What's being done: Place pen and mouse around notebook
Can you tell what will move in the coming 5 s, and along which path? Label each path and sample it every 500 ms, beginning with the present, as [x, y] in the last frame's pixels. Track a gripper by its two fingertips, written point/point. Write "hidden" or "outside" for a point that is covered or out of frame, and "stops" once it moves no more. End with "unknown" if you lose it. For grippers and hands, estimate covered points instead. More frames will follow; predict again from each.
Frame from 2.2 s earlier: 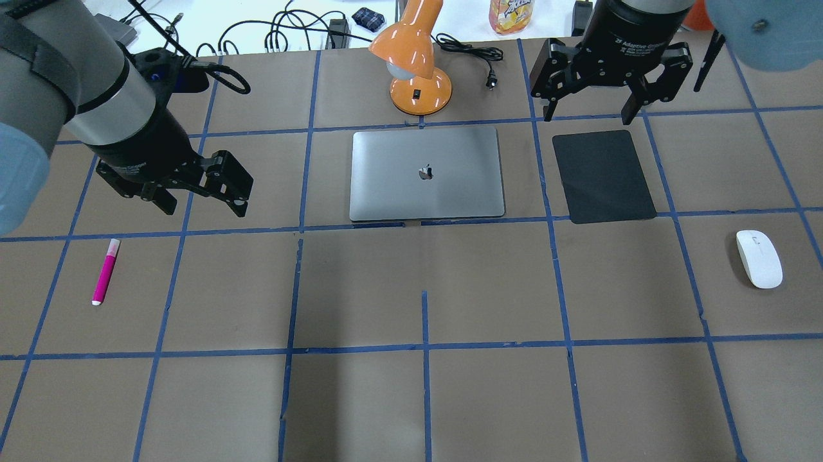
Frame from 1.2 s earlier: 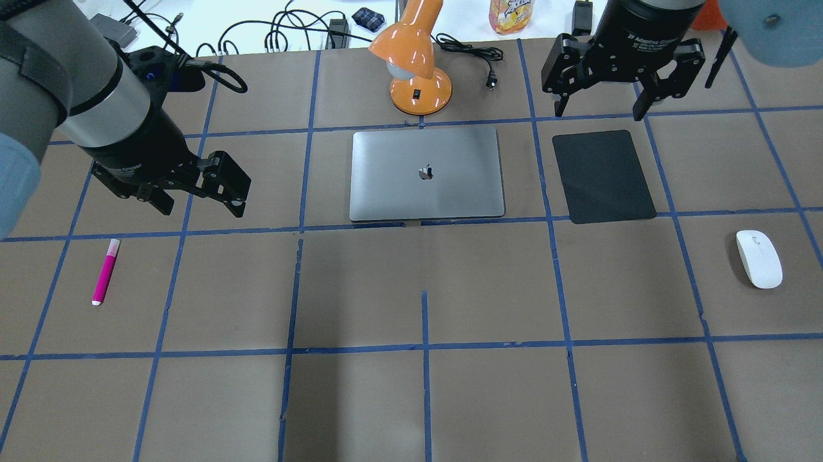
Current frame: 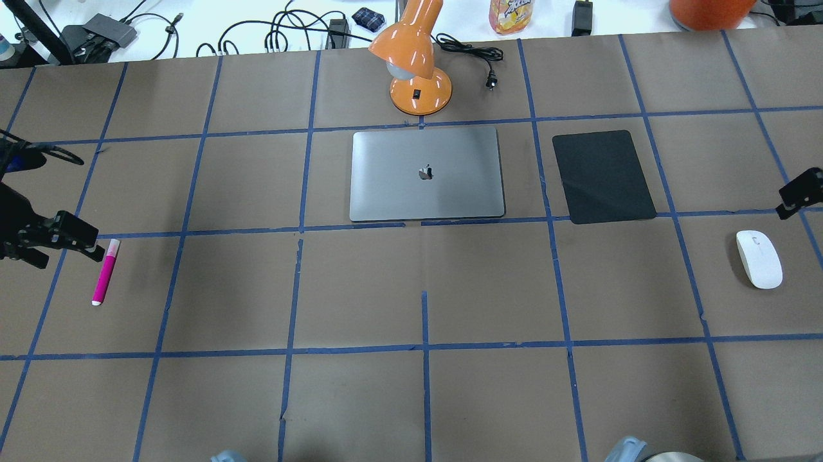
pink marker pen: [105, 272] [105, 272] [105, 272] [105, 272] [104, 272] [103, 268] [103, 253] [132, 229] [200, 216] [264, 218] [323, 228]
white computer mouse: [759, 259] [759, 259] [759, 259] [761, 258] [760, 234] [729, 189] [650, 162] [612, 161] [605, 171] stops
robot's left gripper: [50, 261]/[102, 255] [47, 271]/[94, 270] [63, 269]/[107, 269] [77, 273]/[119, 271] [88, 273]/[119, 272] [102, 274]/[111, 274] [96, 261]/[104, 260] [130, 232]/[138, 229] [199, 221]/[207, 217] [265, 221]/[271, 215] [329, 232]/[334, 226]
robot's right gripper: [784, 211]/outside [755, 253]/[804, 251] [743, 260]/[789, 258] [745, 261]/[782, 260] [750, 246]/[783, 246] [712, 179]/[745, 177] [619, 151]/[650, 150] [597, 164]/[626, 162] [590, 174]/[618, 173] [588, 162]/[631, 160] [584, 123]/[639, 125]

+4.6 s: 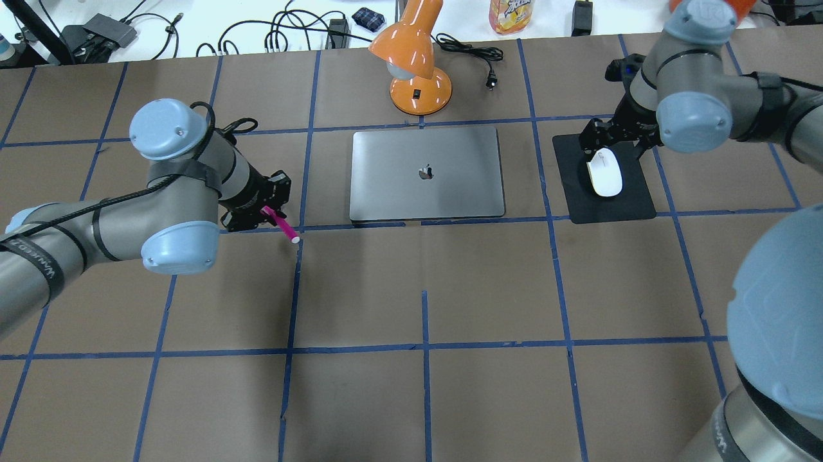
pink marker pen: [273, 218] [330, 229] [380, 240] [403, 245] [416, 251] [422, 257] stops
robot's left gripper: [273, 221]/[280, 216] [336, 235]/[341, 228] [381, 247]/[384, 239] [403, 251]/[405, 243] [416, 256]/[417, 248] [422, 262]/[423, 253] [414, 269]/[425, 228] [381, 242]/[405, 202] [321, 226]/[360, 195] [231, 197]/[287, 181] [169, 191]/[235, 183]
robot's right gripper: [590, 158]/[634, 156] [579, 119]/[636, 122] [547, 113]/[619, 121] [542, 101]/[617, 106] [543, 82]/[617, 85] [542, 74]/[614, 75] [542, 83]/[614, 84] [547, 96]/[619, 97] [548, 99]/[620, 99] stops

